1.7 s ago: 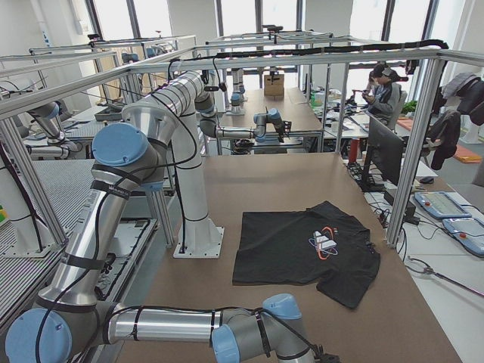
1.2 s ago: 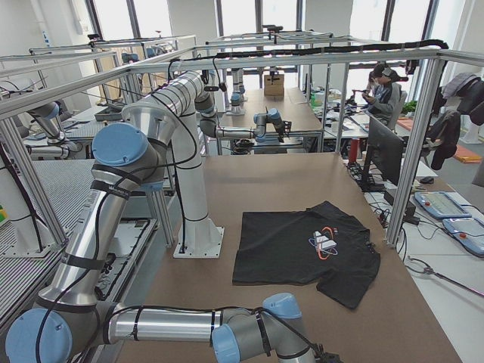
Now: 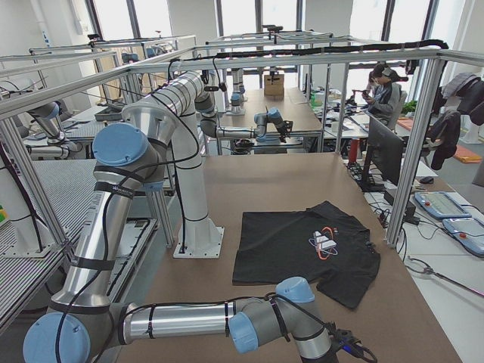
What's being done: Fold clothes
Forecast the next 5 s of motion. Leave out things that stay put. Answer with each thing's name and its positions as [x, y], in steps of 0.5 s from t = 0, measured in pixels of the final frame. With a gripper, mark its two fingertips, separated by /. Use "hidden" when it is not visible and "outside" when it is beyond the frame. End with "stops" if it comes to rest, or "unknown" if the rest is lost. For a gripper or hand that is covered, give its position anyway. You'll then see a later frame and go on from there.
left gripper: [283, 143]/[286, 142] [290, 147]/[293, 147] [298, 152]/[301, 151] [305, 161]/[308, 160] [313, 176]/[316, 175] [321, 192]/[324, 191] [323, 197]/[326, 196] [324, 201]/[327, 200] stops

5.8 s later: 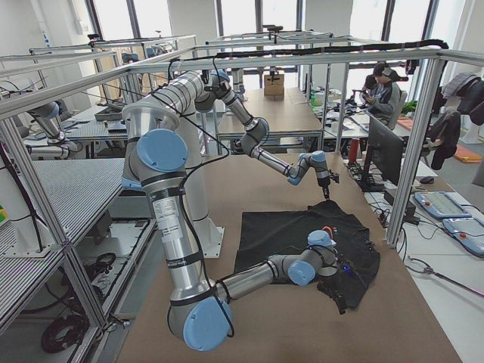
left gripper: [327, 200]/[329, 200] [327, 216]/[328, 216] [326, 222]/[328, 222] stops
right gripper: [341, 314]/[346, 312] [340, 314]/[345, 312] [340, 314]/[344, 312] [340, 314]/[344, 312] [340, 314]/[344, 312] [346, 313]/[351, 311] [353, 313]/[357, 311] [355, 304]/[358, 303] [352, 288]/[355, 287] [350, 272]/[352, 271] [345, 260]/[347, 260]

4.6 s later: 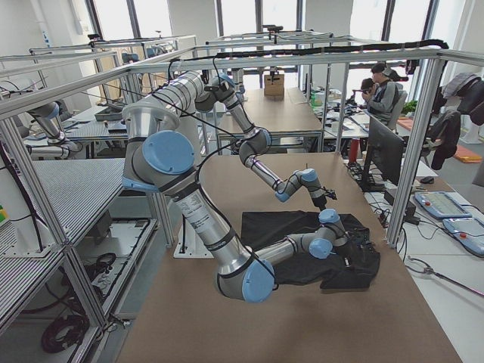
left gripper: [327, 222]/[330, 222] [327, 222]/[330, 222] [327, 222]/[330, 221] [326, 220]/[329, 219] [322, 218]/[325, 217] [315, 214]/[318, 212] [292, 211]/[295, 210] [261, 210]/[264, 209] [246, 210]/[249, 209] [245, 211]/[248, 210] [243, 213]/[246, 212]
right gripper: [349, 269]/[352, 268] [344, 259]/[346, 258] [341, 254]/[344, 253] [341, 252]/[344, 251] [334, 255]/[338, 253] [317, 262]/[321, 260] [287, 270]/[291, 268] [251, 278]/[255, 277] [233, 283]/[238, 281] stops

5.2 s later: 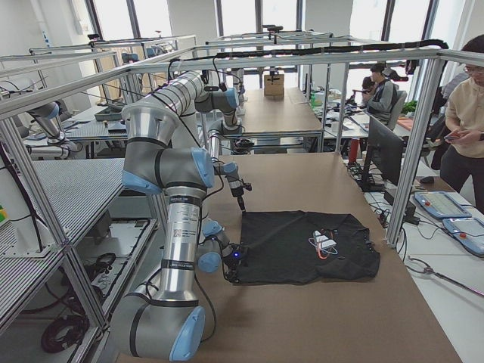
black t-shirt: [306, 248] [306, 248] [306, 248] [306, 248] [306, 248] [306, 248] [307, 245] [309, 242] [309, 239] [268, 234] [261, 238]
left gripper: [243, 213]/[246, 213] [243, 212]/[245, 212] [243, 211]/[245, 211] [244, 211]/[245, 211] [244, 211]/[245, 211] [244, 209]/[245, 209] [247, 199]/[248, 199] [251, 190]/[253, 190] [258, 180]/[259, 180] [224, 173]/[225, 173] [226, 175]/[228, 175]
right gripper: [232, 284]/[237, 283] [232, 287]/[236, 286] [231, 290]/[235, 289] [230, 289]/[235, 288] [230, 286]/[234, 285] [231, 280]/[234, 279] [237, 266]/[240, 265] [244, 252]/[247, 252] [250, 242]/[253, 241] [204, 232]/[207, 232] [207, 234]/[210, 234]

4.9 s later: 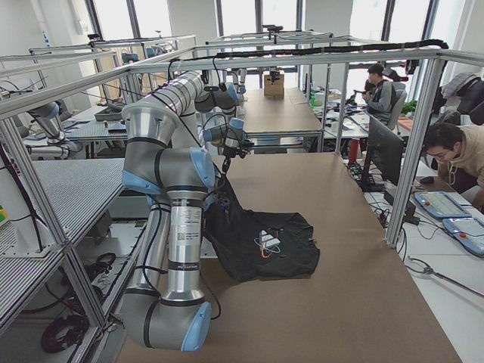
black t-shirt: [259, 237] [269, 239] [279, 241] [284, 243] [287, 244] stops
left gripper: [223, 175]/[225, 175] [250, 177]/[252, 177] [277, 179]/[279, 179] [293, 185]/[295, 185] [301, 193]/[303, 193] [309, 202]/[312, 201] [298, 198]/[301, 198] [282, 200]/[286, 199] [268, 205]/[271, 204] stops
right gripper: [203, 234]/[206, 234] [238, 240]/[241, 240] [274, 247]/[277, 246] [293, 254]/[297, 253] [301, 262]/[305, 260] [309, 269]/[313, 268] stops

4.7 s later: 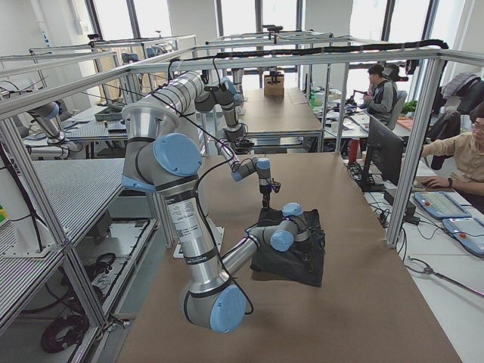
black t-shirt: [290, 245] [291, 244] [292, 243] [298, 242] [308, 240] [319, 238] stops
left gripper: [265, 209]/[268, 209] [270, 206]/[271, 206] [274, 202]/[275, 202] [290, 202]/[292, 202] [315, 204]/[317, 204] [340, 206]/[342, 206] [339, 203]/[343, 202] [335, 201]/[338, 200] stops
right gripper: [309, 272]/[313, 271] [307, 272]/[312, 271] [306, 272]/[311, 271] [306, 272]/[310, 271] [306, 273]/[311, 271] [307, 273]/[312, 271] [309, 270]/[314, 269] [313, 266]/[317, 265] [314, 265]/[319, 263] [312, 263]/[317, 261] [309, 261]/[314, 259]

